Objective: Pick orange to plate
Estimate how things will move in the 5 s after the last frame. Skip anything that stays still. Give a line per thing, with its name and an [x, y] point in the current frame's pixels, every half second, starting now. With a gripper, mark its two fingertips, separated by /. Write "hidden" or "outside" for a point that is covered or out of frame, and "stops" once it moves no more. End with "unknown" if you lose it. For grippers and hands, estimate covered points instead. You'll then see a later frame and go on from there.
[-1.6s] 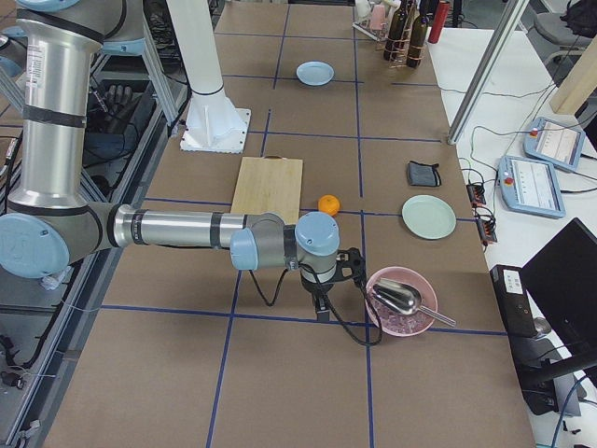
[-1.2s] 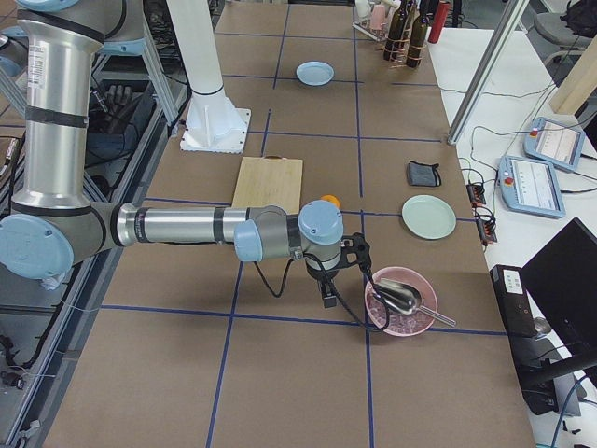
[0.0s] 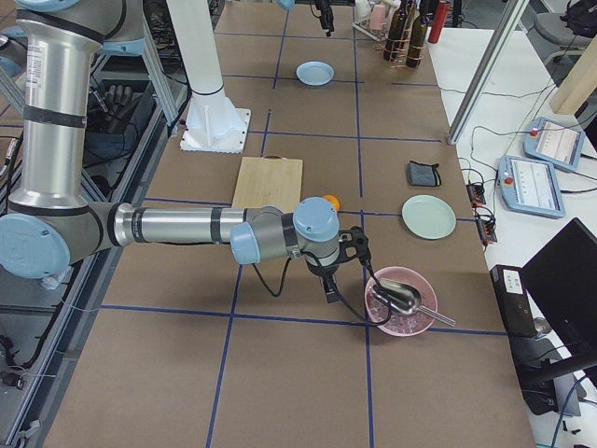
light blue plate: [314, 73] [314, 73] [314, 73] [314, 73] [316, 73] [321, 85] [330, 103] [338, 121] [340, 131] stops
robot's left gripper: [333, 31]/[329, 37] [321, 54]/[320, 58] [317, 61]/[317, 65] [317, 63]/[317, 66] [317, 64]/[317, 64] [320, 64]/[320, 64] [337, 85]/[337, 85] [341, 108]/[341, 108] [340, 118]/[340, 119] [338, 118]/[337, 121] [342, 88]/[338, 97]

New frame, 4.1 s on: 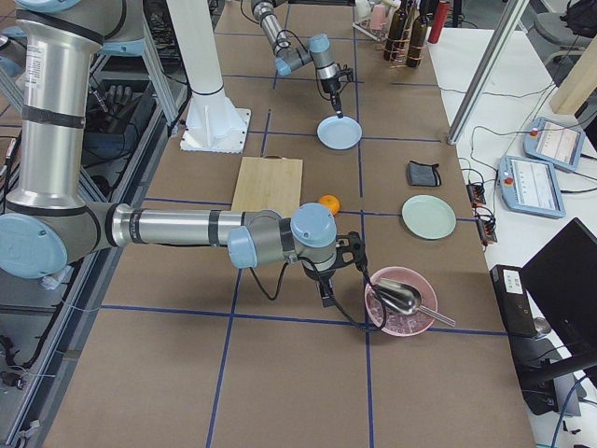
robot's left gripper: [339, 119]/[339, 119] [338, 116]/[337, 121] [345, 74]/[340, 83] [360, 18]/[351, 26] outside outside outside stops
robot's right gripper: [319, 267]/[327, 298] [320, 266]/[328, 297] [323, 259]/[334, 288] [324, 254]/[336, 282] [340, 230]/[351, 258] [351, 210]/[362, 235] [344, 201]/[351, 223] [338, 182]/[342, 202] [334, 188]/[338, 206] [332, 193]/[336, 211] [331, 198]/[334, 215]

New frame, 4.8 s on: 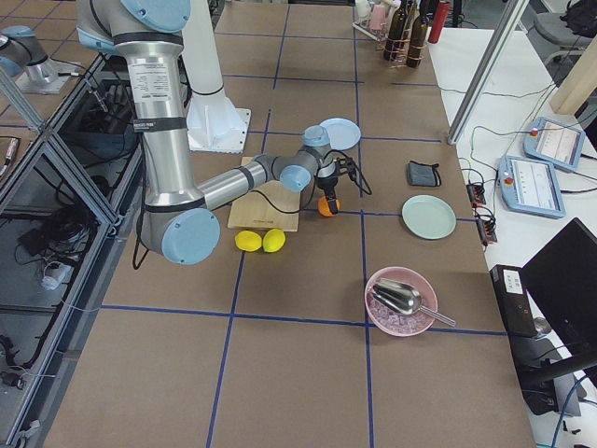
orange: [328, 205] [331, 187] [334, 169] [337, 153] [337, 142] [337, 130] [337, 129] [338, 130] [338, 130] hidden hidden
robot's right gripper: [331, 195]/[335, 213] [330, 200]/[333, 216] [332, 190]/[335, 204] [343, 138]/[343, 151] [343, 126]/[342, 137] [341, 127]/[339, 137] [342, 126]/[340, 137] [352, 114]/[351, 127] [366, 118]/[371, 134] [374, 178]/[390, 198] [334, 265]/[347, 293]

